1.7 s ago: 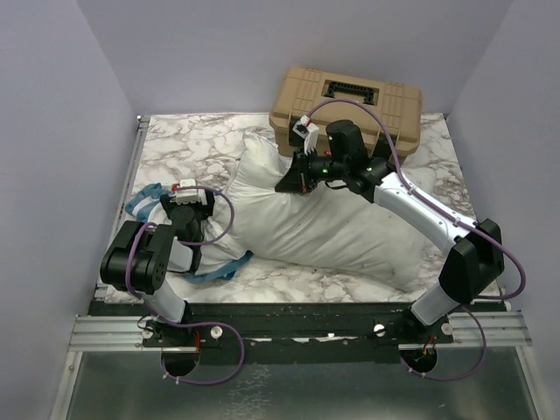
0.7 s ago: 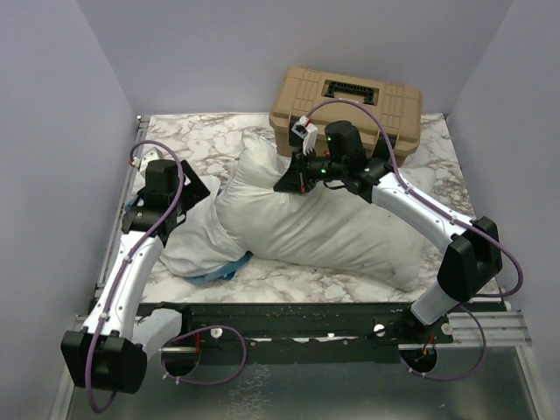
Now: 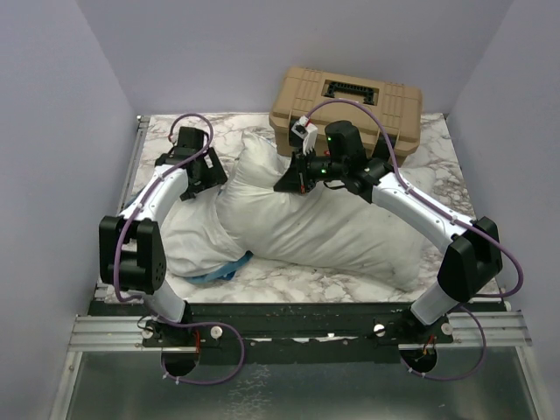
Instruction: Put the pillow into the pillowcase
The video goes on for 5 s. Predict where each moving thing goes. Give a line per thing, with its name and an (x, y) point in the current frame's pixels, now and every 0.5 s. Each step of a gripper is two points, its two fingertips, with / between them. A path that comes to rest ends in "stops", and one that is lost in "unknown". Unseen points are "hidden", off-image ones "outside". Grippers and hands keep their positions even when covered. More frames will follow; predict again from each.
white pillow: (320, 217) (321, 212) (321, 207) (324, 207) (323, 213) (315, 215) (312, 218) (309, 220) (306, 222) (305, 223) (310, 224)
white pillowcase with blue trim: (193, 232) (195, 228) (197, 223) (199, 216) (202, 205) (208, 202) (212, 207) (201, 216) (200, 215) (202, 211) (213, 198)
robot's left gripper: (196, 194)/(222, 183) (213, 182)/(213, 182) (221, 157)/(221, 157) (243, 144)/(243, 144) (241, 121)/(241, 121) (257, 115)/(257, 115) (260, 153)/(260, 153) (230, 186)/(230, 186) (224, 182)/(224, 182) (219, 142)/(219, 142) (262, 130)/(262, 130)
robot's right gripper: (275, 188)/(275, 188) (274, 183)/(274, 183) (279, 155)/(279, 155) (269, 167)/(269, 167) (253, 188)/(253, 188) (248, 190)/(248, 190) (246, 182)/(246, 182) (265, 190)/(273, 183) (248, 185)/(255, 176) (250, 199)/(250, 199) (242, 184)/(242, 184)

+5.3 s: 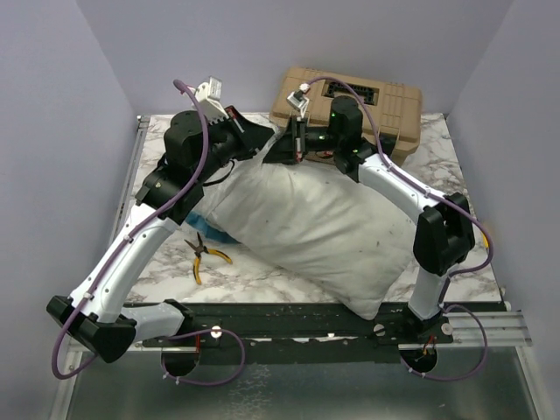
white pillow: (313, 225) (320, 228) (315, 230) (312, 228) (310, 227) (307, 227) (305, 231) (303, 231) (302, 231) (300, 230) (298, 226)
white pillowcase with blue trim: (220, 191) (214, 193) (213, 199) (207, 200) (202, 202) (195, 208) (187, 220) (182, 225) (182, 225) (187, 220) (196, 210)
robot's left gripper: (274, 130)/(274, 130) (262, 181)/(262, 181) (233, 167)/(252, 163) (221, 154)/(247, 155) (223, 145)/(223, 145) (236, 123)/(236, 123) (235, 176)/(235, 176) (208, 179)/(208, 179) (205, 176)/(205, 176) (209, 142)/(209, 142) (243, 126)/(243, 126)
robot's right gripper: (260, 159)/(260, 159) (264, 165)/(264, 165) (256, 179)/(256, 179) (255, 177)/(255, 177) (255, 176)/(255, 176) (248, 186)/(248, 186) (254, 191)/(264, 187) (243, 165)/(253, 154) (225, 183)/(225, 183) (237, 193)/(237, 193) (220, 166)/(220, 166)

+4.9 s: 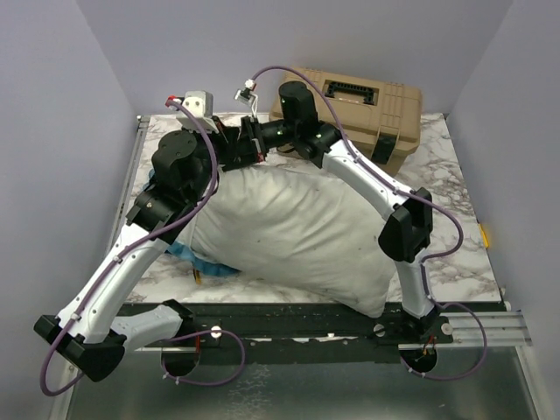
white pillow: (297, 228) (300, 221) (308, 214) (316, 200) (321, 181) (329, 201) (327, 204) (325, 207) (325, 208) (326, 202) (326, 194)
white pillowcase with blue trim: (193, 214) (205, 199) (213, 183) (209, 165) (224, 161) (222, 188) (223, 189) (224, 190) (224, 190) (219, 186) (220, 194)
robot's left gripper: (240, 127)/(240, 127) (256, 134)/(256, 134) (268, 140)/(268, 140) (282, 142)/(282, 142) (268, 160)/(268, 160) (242, 162)/(258, 158) (195, 165)/(223, 154) (223, 128)/(249, 127) (241, 131)/(241, 131) (225, 111)/(225, 111) (231, 140)/(231, 140)
robot's right gripper: (222, 171)/(222, 171) (235, 145)/(235, 145) (244, 120)/(244, 120) (264, 100)/(264, 100) (293, 80)/(293, 80) (288, 128)/(288, 128) (291, 140)/(291, 140) (290, 143)/(290, 143) (290, 142)/(290, 142) (301, 122)/(301, 122) (304, 103)/(304, 103)

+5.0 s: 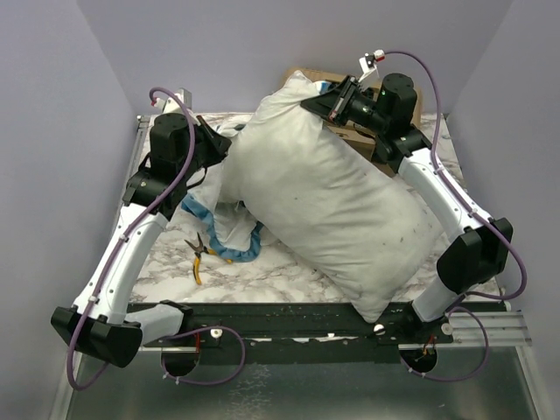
white pillow: (326, 193) (327, 200) (312, 224) (304, 232) (303, 232) (313, 224) (313, 221) (309, 232) (306, 236) (301, 241) (308, 222)
white pillowcase with blue trim: (220, 194) (223, 197) (206, 212) (208, 213) (198, 222) (212, 210) (207, 210) (202, 218) (205, 220) (189, 245) (205, 210)
robot's left gripper: (231, 140)/(231, 140) (247, 154)/(247, 154) (216, 166)/(216, 166) (223, 158)/(223, 158) (270, 147)/(270, 147) (271, 176)/(271, 176) (247, 188)/(247, 188) (210, 190)/(210, 190) (223, 181)/(223, 181) (268, 165)/(268, 165) (273, 152)/(273, 152)
robot's right gripper: (304, 102)/(304, 102) (276, 116)/(276, 116) (243, 173)/(243, 173) (231, 194)/(231, 194) (224, 174)/(224, 174) (247, 140)/(247, 140) (246, 146)/(246, 146) (251, 195)/(251, 195) (236, 212)/(236, 212) (215, 196)/(215, 196) (248, 133)/(248, 133)

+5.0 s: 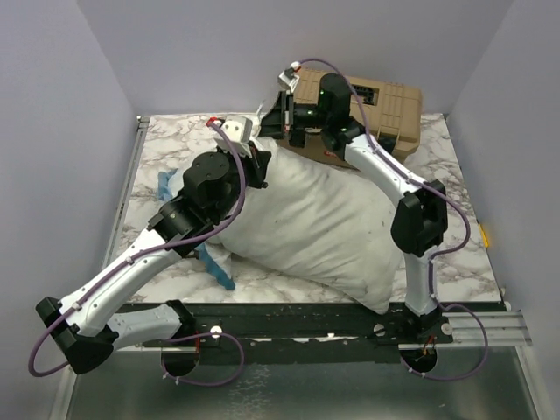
white pillow: (308, 222) (328, 224) (326, 237) (325, 238) (323, 238) (319, 236) (317, 237) (309, 234) (310, 229) (312, 225) (302, 225)
white pillowcase with blue trim: (205, 210) (227, 198) (222, 195) (222, 199) (222, 199) (216, 203) (211, 205) (209, 204) (208, 206) (207, 208) (206, 213)
robot's left gripper: (272, 153)/(272, 153) (276, 171)/(276, 171) (209, 187)/(230, 183) (234, 162)/(262, 165) (219, 178)/(229, 180) (211, 166)/(211, 166) (194, 157)/(194, 157) (233, 149)/(233, 149) (281, 165)/(281, 165) (266, 177)/(273, 177) (191, 161)/(221, 159)
robot's right gripper: (248, 134)/(248, 134) (259, 156)/(259, 156) (243, 210)/(243, 210) (239, 216)/(239, 216) (239, 216)/(239, 216) (239, 206)/(239, 206) (255, 227)/(255, 227) (236, 207)/(236, 207) (224, 170)/(224, 170) (238, 169)/(239, 171) (244, 177)/(245, 178)

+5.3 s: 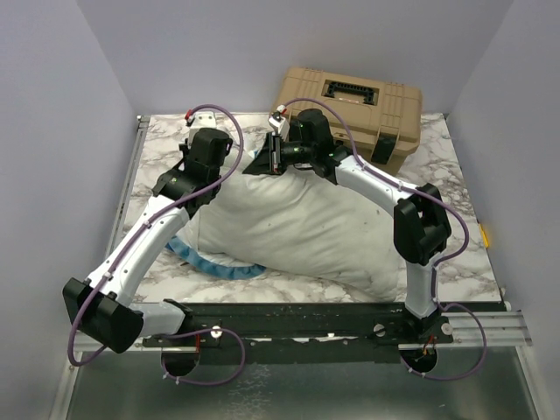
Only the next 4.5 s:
white pillow: (301, 224) (301, 224) (301, 225) (301, 225) (301, 223) (301, 222) (304, 229) stops
robot's left gripper: (197, 164)/(200, 164) (197, 143)/(197, 143) (205, 147)/(238, 153) (207, 154)/(222, 159) (210, 152)/(210, 152) (207, 156)/(207, 156) (196, 160)/(221, 161) (197, 163)/(226, 166) (211, 157)/(218, 157) (234, 146)/(234, 146)
robot's right gripper: (243, 176)/(245, 177) (244, 178)/(245, 178) (244, 178)/(245, 178) (243, 177)/(243, 177) (241, 172)/(244, 174) (237, 153)/(247, 145) (228, 203)/(228, 203) (231, 212)/(231, 212) (231, 213)/(231, 213) (223, 200)/(223, 200)

